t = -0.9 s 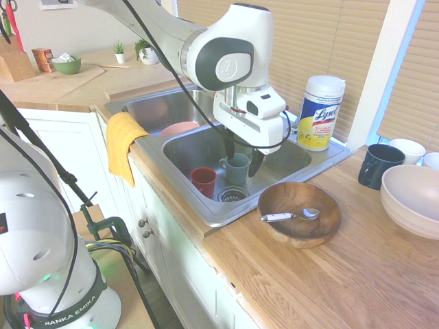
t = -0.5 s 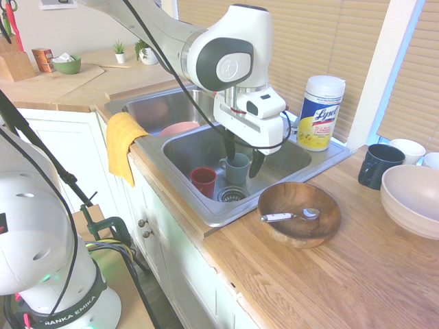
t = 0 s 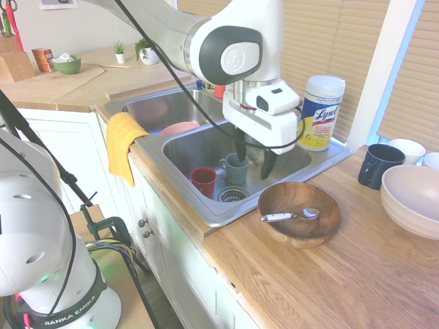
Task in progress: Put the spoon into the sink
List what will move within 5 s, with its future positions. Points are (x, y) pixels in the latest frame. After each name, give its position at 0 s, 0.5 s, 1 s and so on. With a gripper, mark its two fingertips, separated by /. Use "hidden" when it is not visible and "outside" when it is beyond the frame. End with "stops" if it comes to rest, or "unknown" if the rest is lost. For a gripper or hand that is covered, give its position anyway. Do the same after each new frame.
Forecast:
white-handled spoon: (291, 216) (291, 216) (291, 216) (291, 216) (290, 215) (289, 214) (289, 211) (288, 207) (288, 203) (287, 184) (274, 144)
gripper: (270, 178)/(249, 161) (288, 203)/(266, 179) (292, 231)/(270, 201) (293, 234)/(271, 205) (292, 230)/(270, 202) (286, 224)/(273, 207) (281, 218)/(276, 212) (278, 213)/(277, 212) (284, 215)/(283, 213) (287, 199)/(286, 198) (276, 153)/(275, 152)

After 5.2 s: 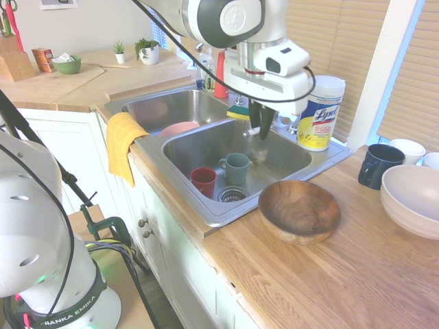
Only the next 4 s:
white-handled spoon: (267, 127) (245, 135) (241, 154) (243, 165) (246, 177) (248, 188) (248, 188) (249, 190) (249, 191)
gripper: (267, 138)/(266, 137) (245, 143)/(244, 143) (241, 161)/(240, 161) (239, 178)/(238, 177) (246, 187)/(245, 187) (247, 196)/(246, 195) (247, 196)/(246, 196) (248, 196)/(247, 196) (257, 196)/(247, 190)

